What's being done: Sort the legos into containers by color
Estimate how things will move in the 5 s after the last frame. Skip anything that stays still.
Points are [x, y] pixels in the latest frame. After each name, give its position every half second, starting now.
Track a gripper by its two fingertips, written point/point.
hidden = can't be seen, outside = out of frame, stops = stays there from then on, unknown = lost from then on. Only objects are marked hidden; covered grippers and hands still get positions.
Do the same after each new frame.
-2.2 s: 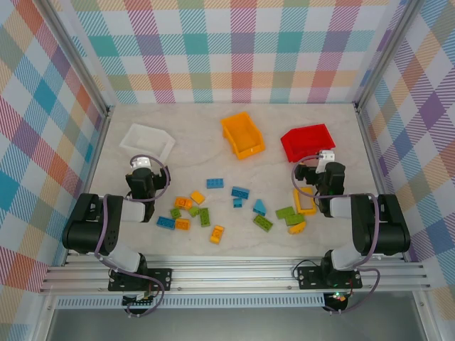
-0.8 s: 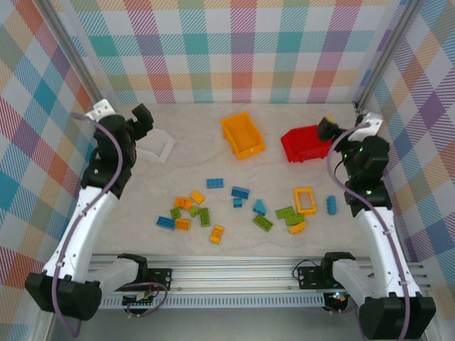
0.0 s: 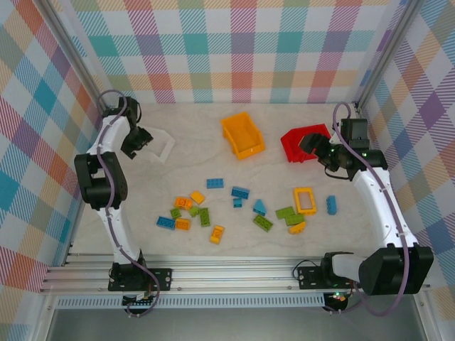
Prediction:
white bin: [147, 143] [164, 140] [194, 141] [201, 142] [202, 139] [200, 141] [199, 144] stops
orange bin: [242, 135] [242, 135] [242, 135] [242, 135] [242, 135] [233, 138] stops
red bin: [307, 143] [307, 143] [307, 143] [302, 145] [285, 138] [268, 145] [266, 149] stops
yellow window frame lego: [305, 200] [305, 200] [305, 200] [305, 200] [305, 200] [305, 200] [305, 200] [305, 200] [305, 201] [306, 203] [294, 184]
robot's left gripper: [135, 155]/[145, 145] [150, 147]/[151, 147] [183, 147]/[184, 146] [188, 146]/[189, 146] [189, 143]/[190, 143] [187, 144]/[188, 144] [184, 146]/[189, 146] [174, 145]/[189, 142] [212, 179]/[230, 177] [235, 201]/[252, 202] [234, 198]/[250, 198]
robot's right gripper: [303, 144]/[318, 155] [303, 147]/[318, 157] [310, 150]/[322, 162] [310, 149]/[315, 153] [301, 135]/[303, 136] [274, 139]/[276, 139] [276, 153]/[284, 154] [287, 132]/[300, 134] [292, 183]/[304, 186] [293, 201]/[300, 203] [296, 189]/[297, 189]

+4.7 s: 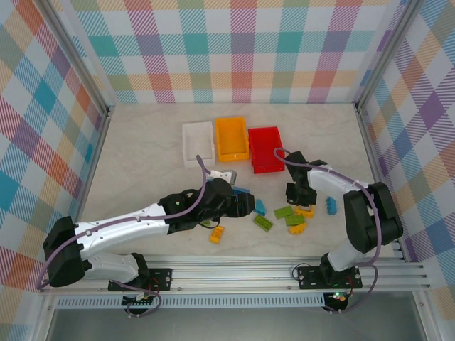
yellow window frame lego: [306, 203] [287, 171] [270, 147] [262, 153] stops
blue lego brick: hidden hidden [166, 223] [166, 223] [166, 223] [166, 223] [166, 223] [168, 192] [187, 150] [192, 151] [192, 153]
robot's left gripper: [236, 201]/[252, 201] [228, 191]/[246, 190] [217, 187]/[236, 186] [205, 192]/[224, 190] [173, 197]/[188, 187] [155, 231]/[166, 213] [161, 229]/[167, 214] [158, 208]/[162, 201] [185, 145]/[191, 142] [190, 145]/[201, 141] [192, 139]/[207, 133]
robot's right gripper: [295, 202]/[299, 203] [285, 163]/[287, 163] [261, 147]/[263, 147] [258, 144]/[265, 144] [237, 168]/[251, 162] [228, 221]/[239, 210] [216, 234]/[226, 221] [218, 221]/[231, 210] [227, 178]/[245, 172] [237, 181]/[255, 178] [254, 191]/[274, 188]

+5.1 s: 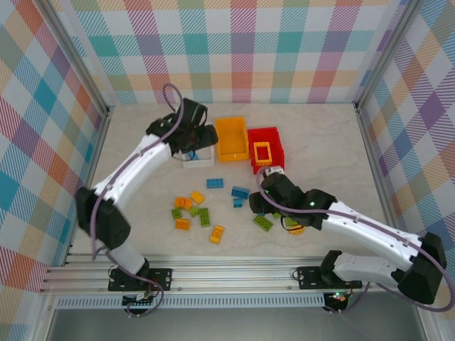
green lego brick: [263, 223] [263, 223] [263, 223] hidden hidden [232, 144] stops
robot's left gripper: [194, 144]/[212, 138] [207, 202]/[226, 200] [201, 200]/[219, 197] [195, 191]/[213, 187] [197, 188]/[215, 185] [202, 188]/[221, 186] [210, 186]/[229, 184] [260, 195]/[278, 197] [271, 200]/[289, 202] [248, 188]/[268, 187] [241, 184]/[261, 184]
robot's right gripper: [254, 198]/[274, 194] [254, 226]/[272, 218] [259, 225]/[266, 221] [238, 167]/[245, 166] [230, 143]/[236, 142] [232, 133]/[245, 132] [255, 135]/[271, 135] [310, 167]/[328, 172] [319, 178]/[334, 186] [302, 205]/[315, 215] [298, 213]/[308, 224]

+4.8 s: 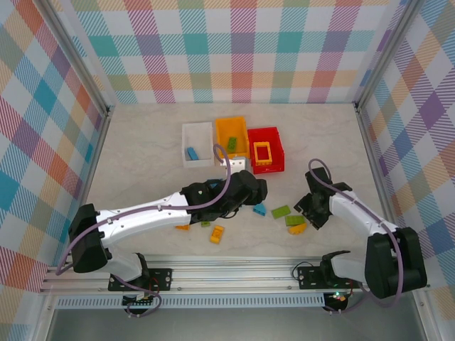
yellow curved lego: [298, 229] [298, 229] [294, 229] [288, 230] [287, 231] [287, 229] [276, 181] [264, 152] stops
green lego brick: [294, 220] [294, 220] [291, 220] [285, 220] stops
robot's left gripper: [242, 185]/[261, 184] [240, 184]/[260, 184] [240, 185]/[260, 185] [239, 186]/[259, 185] [235, 188]/[255, 187] [235, 187]/[254, 187] [228, 178]/[248, 176] [224, 175]/[243, 173] [215, 180]/[235, 177] [259, 187]/[277, 186] [314, 195]/[333, 197]
robot's right gripper: [300, 211]/[311, 221] [298, 212]/[308, 224] [297, 211]/[305, 224] [288, 212]/[296, 226] [282, 226]/[294, 235] [284, 229]/[289, 233] [272, 176]/[276, 178] [260, 149]/[264, 149] [261, 139]/[270, 141] [305, 154]/[319, 158] [331, 155]/[351, 166]

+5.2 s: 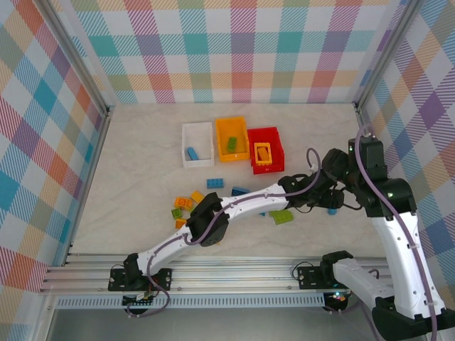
blue lego brick: [331, 205] hidden hidden hidden hidden hidden hidden [199, 151] stops
robot's left gripper: [319, 197]/[339, 200] [321, 205]/[342, 210] [319, 204]/[330, 208] [309, 203]/[313, 205] [255, 167]/[260, 168] [190, 144]/[194, 143] [195, 148]/[202, 145] [188, 140]/[201, 135] [219, 181]/[236, 182] [238, 208]/[255, 213] [238, 204]/[255, 209]
robot's right gripper: [332, 157]/[352, 168] [333, 161]/[352, 172] [332, 163]/[351, 175] [329, 164]/[348, 175] [304, 158]/[319, 163] [238, 168]/[252, 167] [239, 168]/[253, 168] [243, 167]/[257, 167] [277, 197]/[293, 205] [291, 203]/[302, 218] [286, 208]/[294, 222]

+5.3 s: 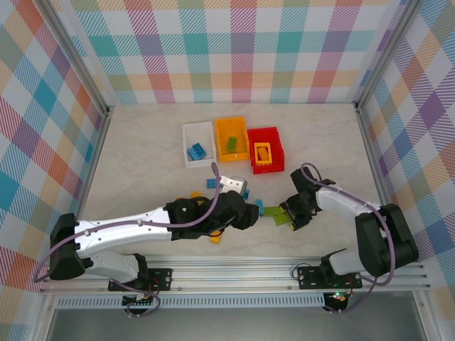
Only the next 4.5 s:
green lego brick: [283, 218] [287, 207] [242, 157] [229, 139] [226, 140] stops
robot's left gripper: [238, 204]/[254, 209] [219, 189]/[237, 191] [182, 166]/[201, 160] [187, 173]/[206, 168] [187, 175]/[205, 170] [174, 182]/[192, 176] [163, 196]/[179, 187] [169, 208]/[181, 197] [159, 211]/[170, 198] [155, 209]/[168, 197]
robot's right gripper: [283, 213]/[290, 225] [288, 200]/[293, 206] [234, 145]/[240, 146] [227, 129]/[233, 130] [224, 127]/[235, 129] [230, 128]/[243, 128] [233, 202]/[246, 196] [232, 207]/[246, 199] [214, 226]/[232, 218] [209, 232]/[230, 232]

